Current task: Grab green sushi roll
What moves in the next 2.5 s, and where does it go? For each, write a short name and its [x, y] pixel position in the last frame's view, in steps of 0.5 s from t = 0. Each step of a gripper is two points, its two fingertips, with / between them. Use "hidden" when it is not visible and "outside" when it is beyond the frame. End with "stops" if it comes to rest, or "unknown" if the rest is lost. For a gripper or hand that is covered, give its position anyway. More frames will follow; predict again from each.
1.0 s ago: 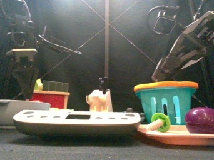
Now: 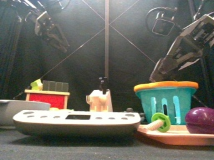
left gripper: [65, 52]/[69, 49] [58, 73]/[63, 71] [53, 85]/[58, 82] [52, 91]/[55, 89] [53, 91]/[54, 90] [54, 91]/[55, 89]

